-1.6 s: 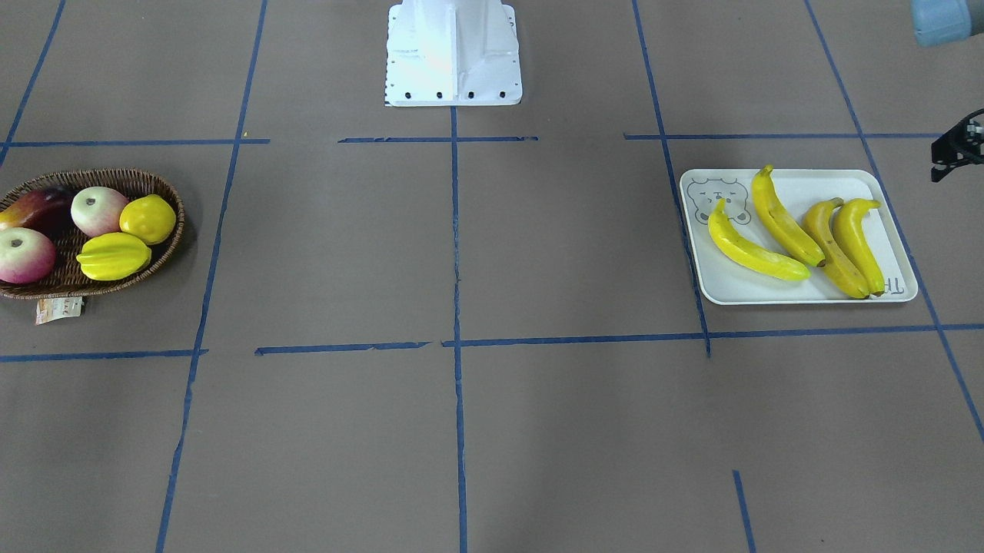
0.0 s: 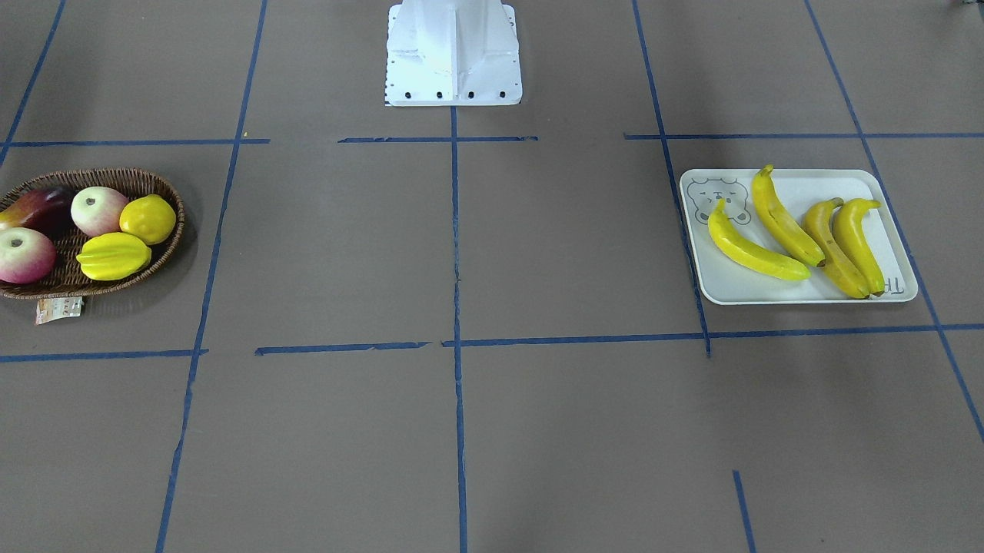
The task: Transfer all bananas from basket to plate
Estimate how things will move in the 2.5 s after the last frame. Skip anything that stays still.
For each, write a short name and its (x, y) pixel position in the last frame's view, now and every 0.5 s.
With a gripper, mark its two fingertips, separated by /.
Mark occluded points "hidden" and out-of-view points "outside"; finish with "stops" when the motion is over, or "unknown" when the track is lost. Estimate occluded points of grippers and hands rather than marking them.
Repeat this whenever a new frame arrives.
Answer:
robot's left gripper: outside outside outside outside/(982, 155) outside/(973, 153) outside/(972, 153)

